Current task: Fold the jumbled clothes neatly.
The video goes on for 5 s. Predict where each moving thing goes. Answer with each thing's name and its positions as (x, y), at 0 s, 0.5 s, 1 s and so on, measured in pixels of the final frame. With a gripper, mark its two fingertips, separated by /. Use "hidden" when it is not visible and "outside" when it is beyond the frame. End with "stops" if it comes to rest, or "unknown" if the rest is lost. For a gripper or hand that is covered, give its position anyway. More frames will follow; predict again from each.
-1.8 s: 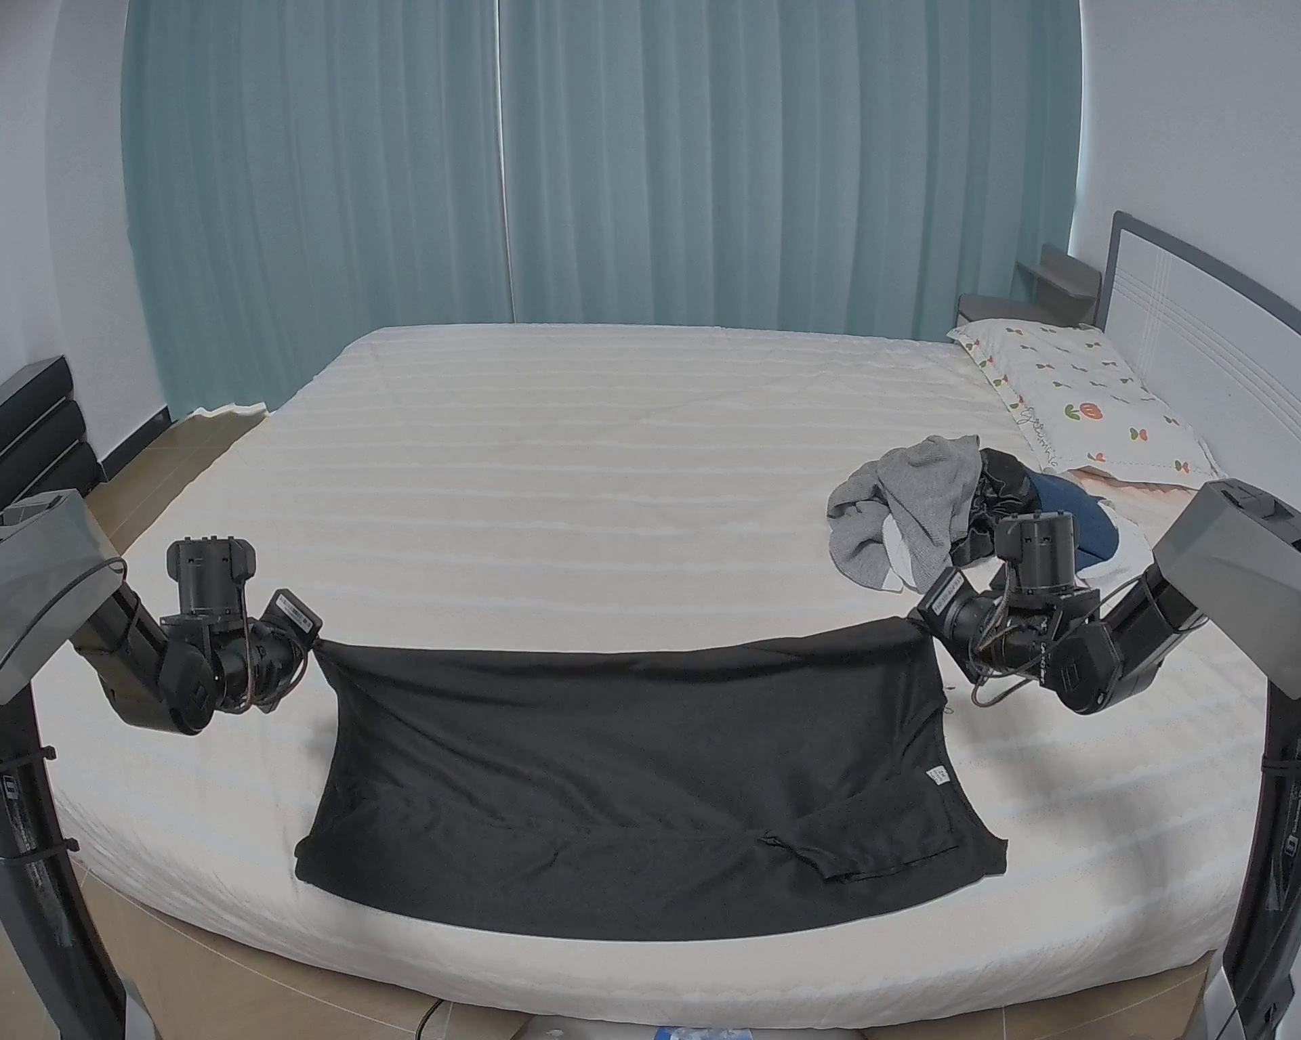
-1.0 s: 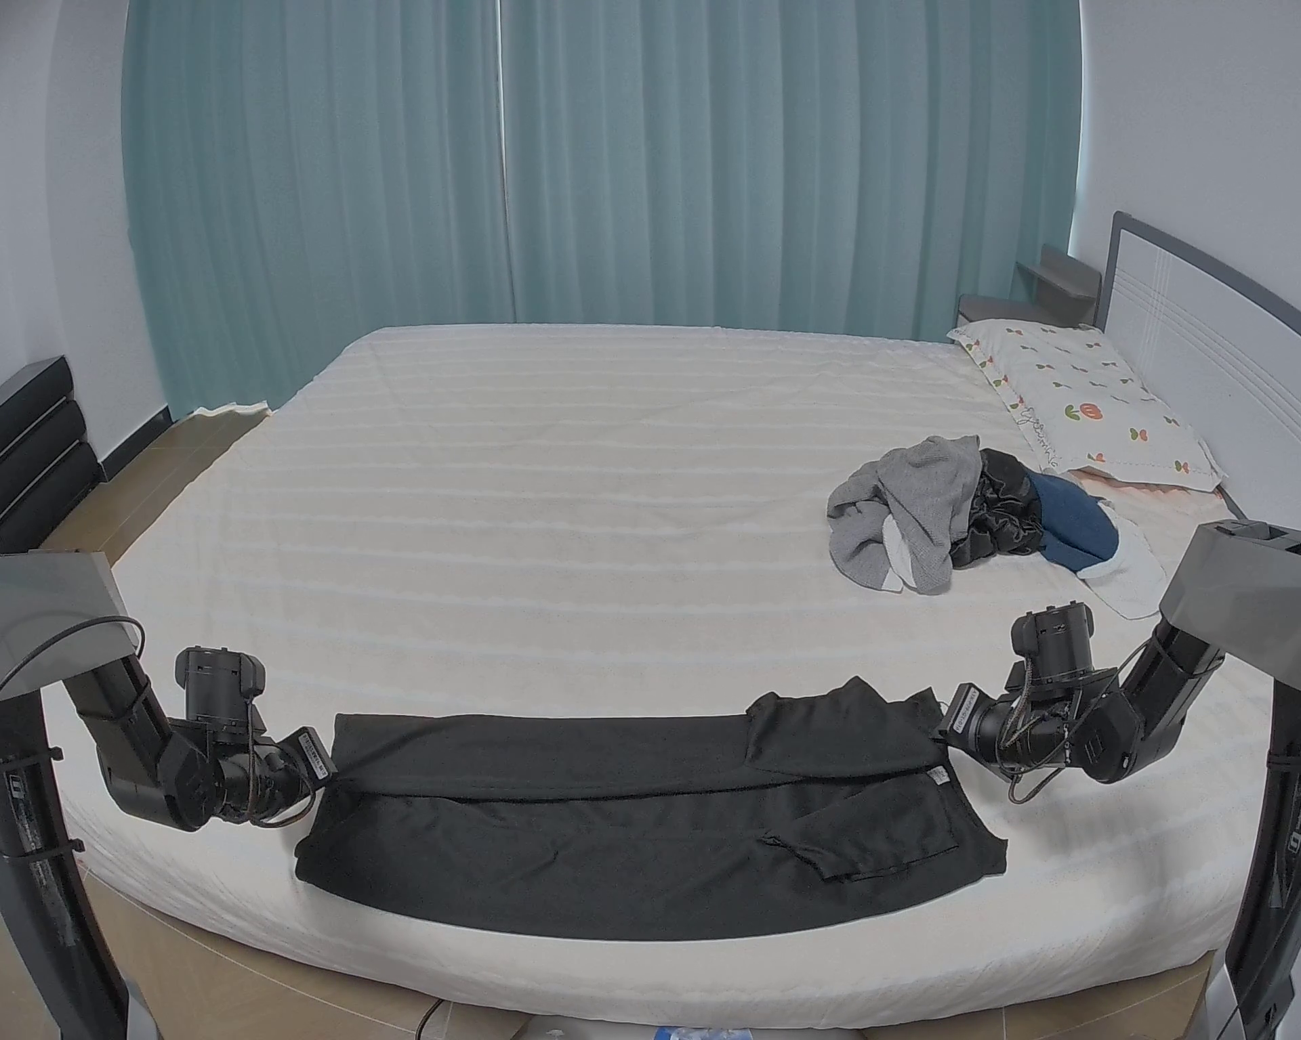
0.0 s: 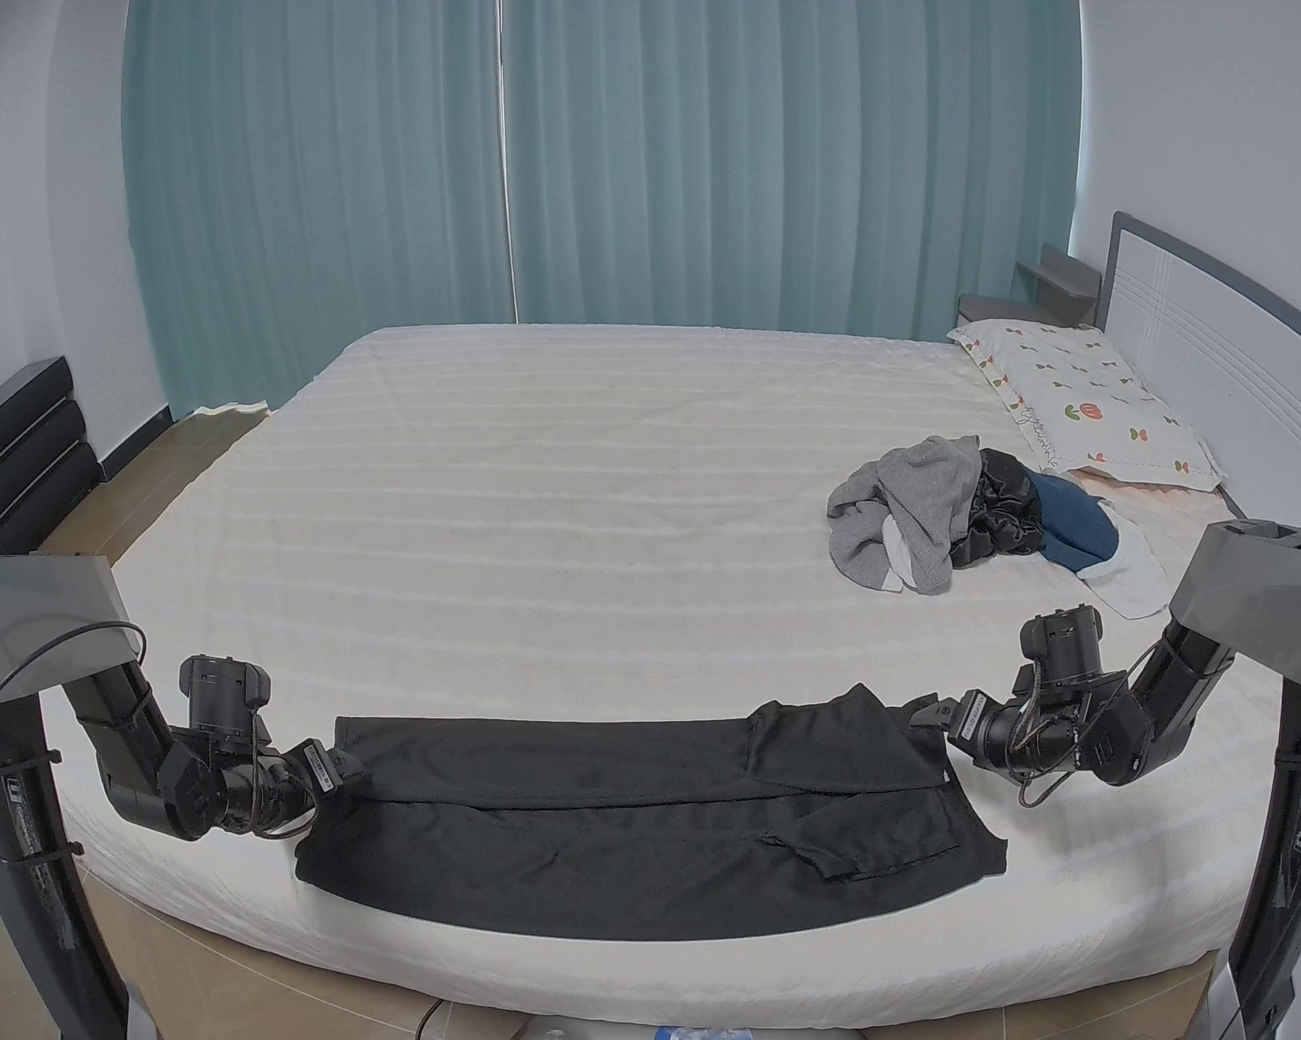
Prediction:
robot's left gripper: (298, 802)/(360, 765) (298, 758)/(356, 706) (340, 730)/(345, 725) (334, 718)/(338, 714) (323, 743)/(370, 689) (329, 769)/(386, 737) (334, 766)/(382, 743) (356, 769)/(361, 767) (331, 783)/(391, 759) (358, 781)/(373, 776) (360, 775)/(365, 773)
robot's right gripper: (921, 707)/(982, 748) (960, 696)/(1008, 751) (968, 684)/(1011, 745) (968, 687)/(1011, 748) stops

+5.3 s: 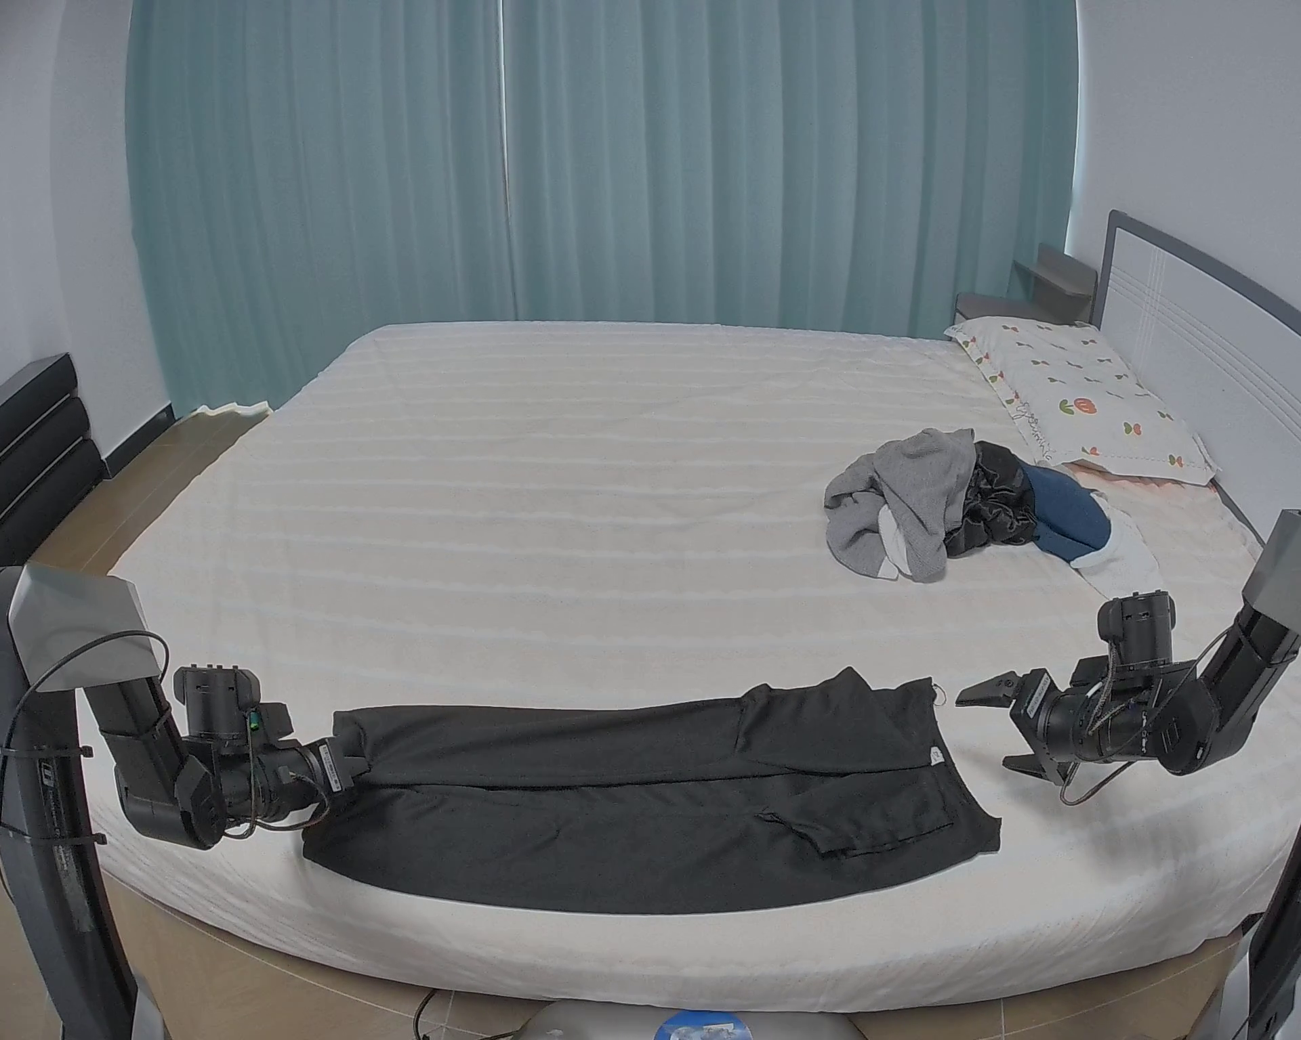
black shirt: (653, 798) (633, 794) (613, 790) (583, 786) (535, 782) (507, 794) (502, 796) (502, 796) (562, 798) (643, 801) (730, 805)
robot's left gripper: (359, 763)/(364, 761) (373, 739)/(378, 736) (393, 731)/(398, 728) (470, 698)/(476, 694) (558, 667)/(566, 663) (585, 698)/(620, 679) (546, 713)/(634, 654) (473, 754)/(539, 675) (404, 778)/(450, 695) (394, 775)/(436, 693) (398, 796)/(441, 716)
robot's right gripper: (963, 691)/(1007, 751) (964, 687)/(1008, 749) (968, 682)/(1011, 745) (972, 677)/(1014, 740) (971, 675)/(1013, 739) (969, 677)/(1012, 740) (968, 681)/(1012, 744) (965, 686)/(1010, 748) (917, 700)/(976, 752) (813, 727)/(902, 756) (791, 754)/(892, 758)

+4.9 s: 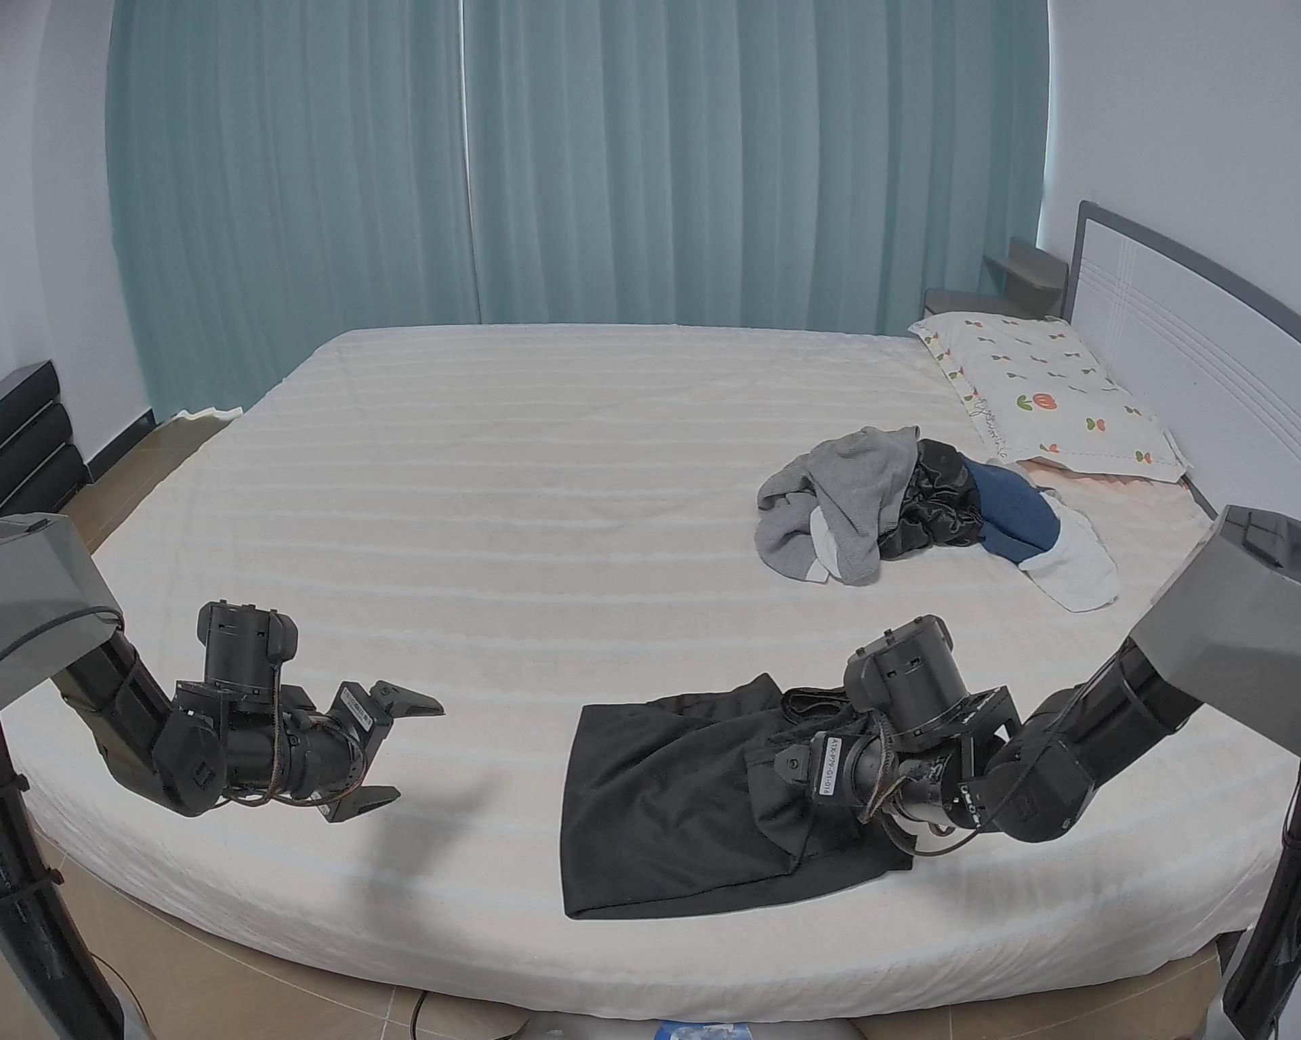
black shirt: (726, 804) (746, 809) (766, 815) (767, 815) (769, 815) (770, 815) (771, 815) (776, 815) stops
robot's right gripper: (788, 750)/(888, 759) (798, 760)/(896, 759) (788, 767)/(887, 763) (844, 783)/(941, 775) (955, 793)/(1042, 794) (926, 760)/(1001, 787) (946, 810)/(959, 815) (964, 825)/(976, 830) (922, 730)/(993, 766) (806, 697)/(879, 742) (808, 676)/(876, 720)

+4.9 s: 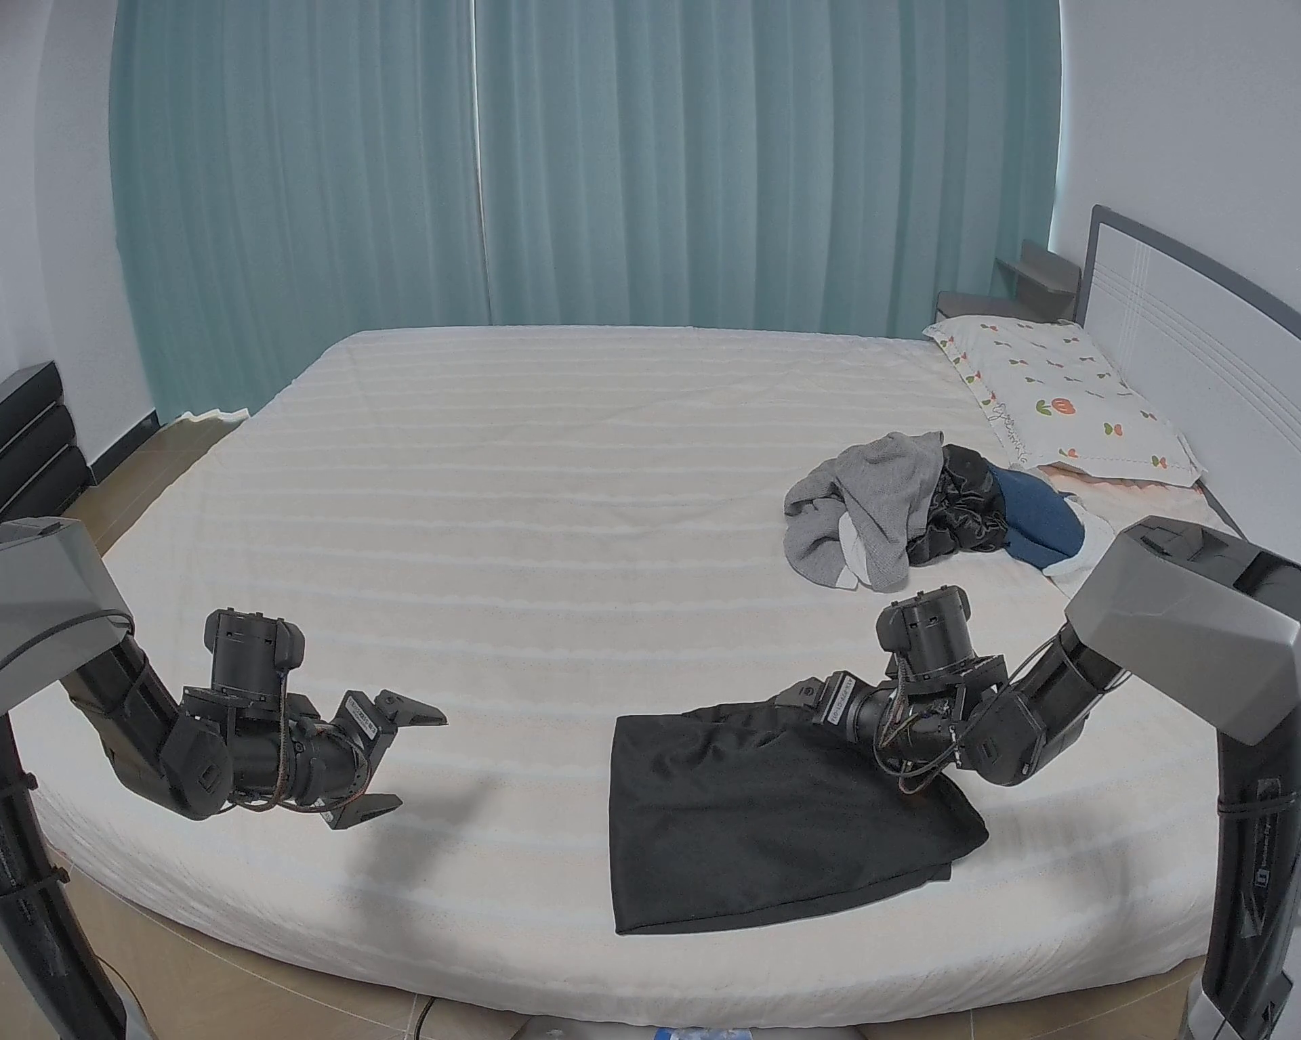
black shirt: (783, 815) (783, 812) (780, 812) (757, 812) (722, 810) (717, 771) (694, 771) (648, 777) stops
robot's left gripper: (400, 800)/(443, 721) (400, 800)/(443, 721) (402, 801)/(445, 721) (412, 813)/(458, 735) (416, 820)/(463, 742) (416, 815)/(463, 737) (425, 789)/(471, 709) (438, 735)/(493, 668) (466, 723)/(526, 667) (495, 702)/(498, 698) (486, 703)/(490, 700)
robot's right gripper: (796, 684)/(866, 727) (866, 649)/(925, 698) (908, 653)/(964, 706) (922, 702)/(978, 752) (911, 741)/(968, 788) (898, 756)/(958, 800) (875, 761)/(939, 802) (821, 764)/(890, 801) (789, 772)/(860, 808) (791, 777)/(863, 812) (814, 790)/(831, 797)

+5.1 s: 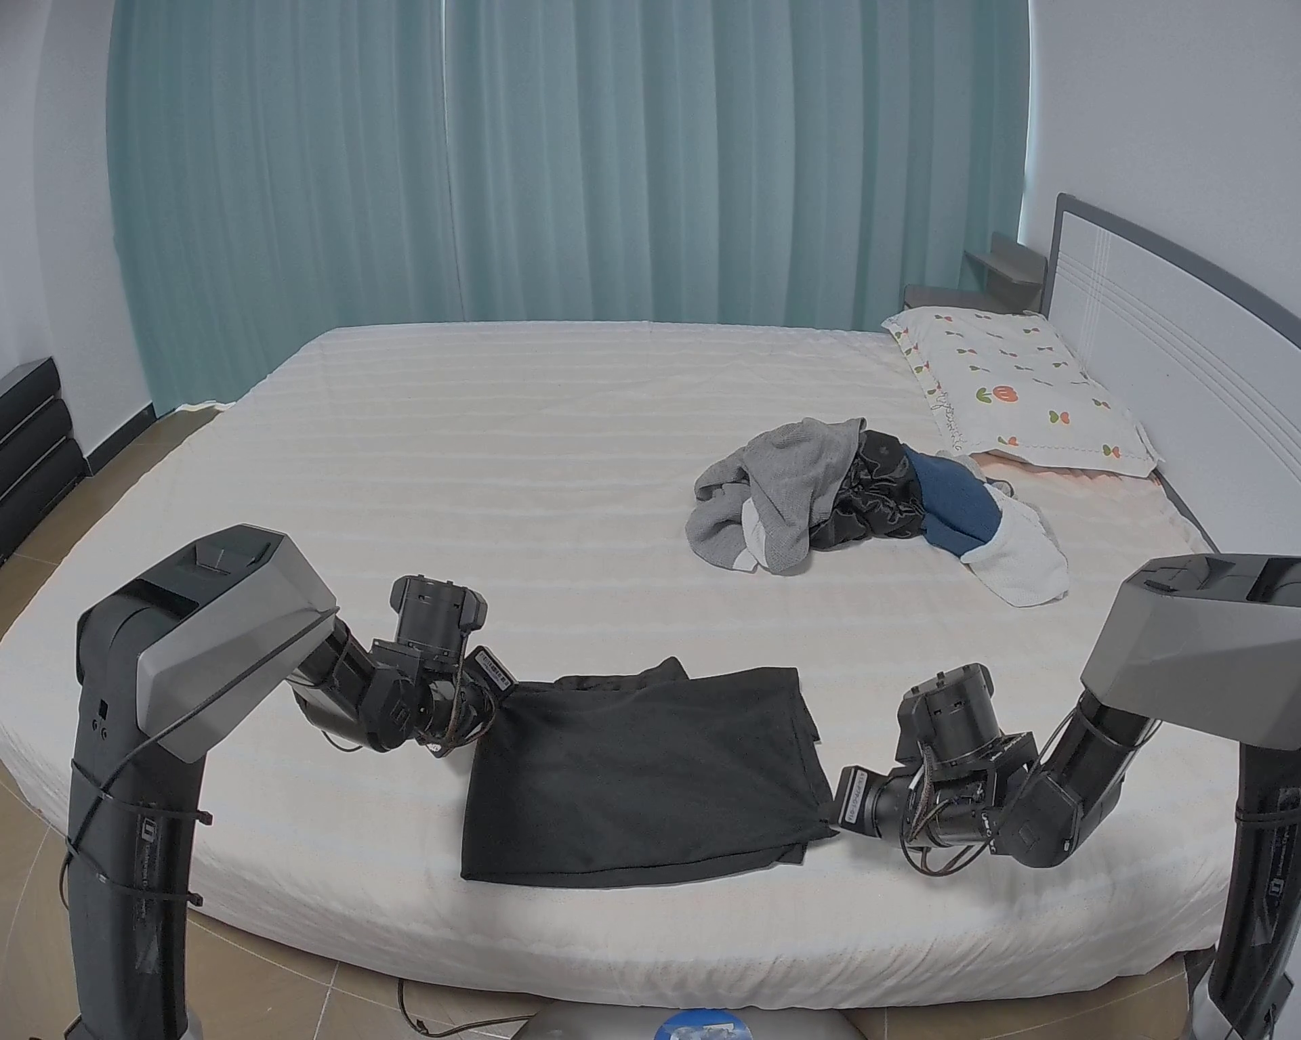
robot's left gripper: (485, 702)/(489, 699) (485, 705)/(489, 701) (457, 737)/(513, 674) (440, 732)/(492, 664) stops
robot's right gripper: (828, 807)/(833, 809) (838, 815)/(849, 817) (795, 717)/(870, 747) (758, 658)/(827, 695) (781, 661)/(786, 663) (801, 651)/(804, 653) (808, 645)/(811, 648) (785, 655)/(849, 695) (809, 765)/(877, 800) (840, 804)/(845, 805) (853, 813)/(857, 815)

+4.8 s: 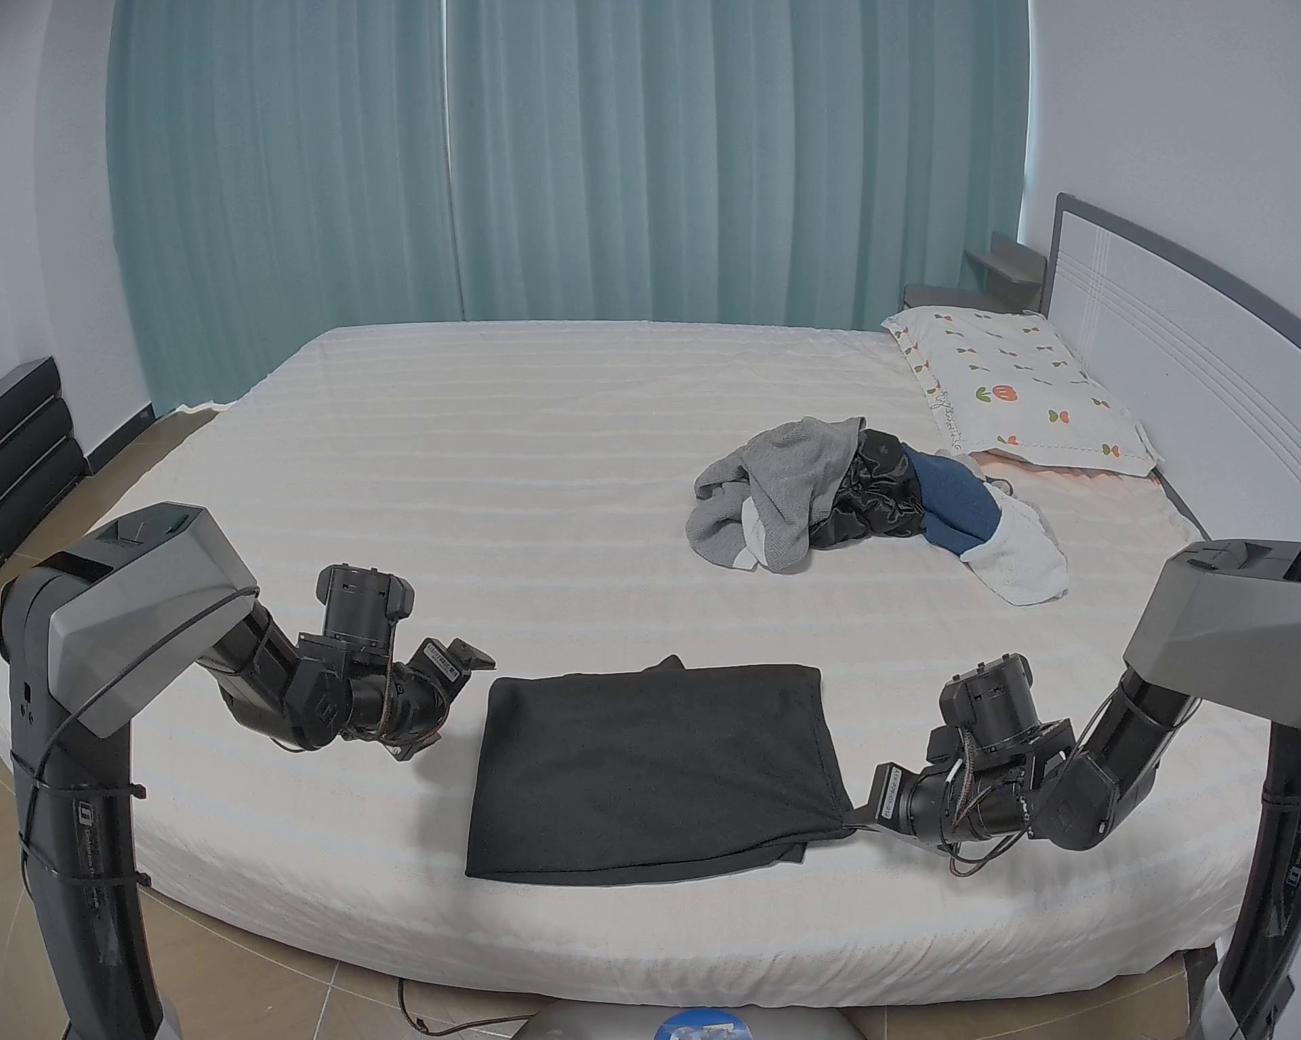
black shirt: (657, 772) (659, 772) (659, 772) (659, 772) (658, 772) (656, 771) (652, 770) (648, 770) (648, 765) (648, 744) (644, 736)
robot's left gripper: (439, 735)/(490, 666) (438, 736)/(490, 667) (452, 765)/(516, 714) (464, 775)/(535, 745) (499, 762)/(519, 754) (503, 759)/(507, 757) (490, 744)/(494, 742) (485, 741)/(489, 739) (486, 744)/(490, 742) (490, 723)/(493, 720) (478, 716)/(482, 713)
robot's right gripper: (850, 811)/(853, 812) (843, 810)/(870, 822) (865, 780)/(932, 816) (905, 768)/(961, 809) (906, 764)/(962, 805) (913, 761)/(968, 804) stops

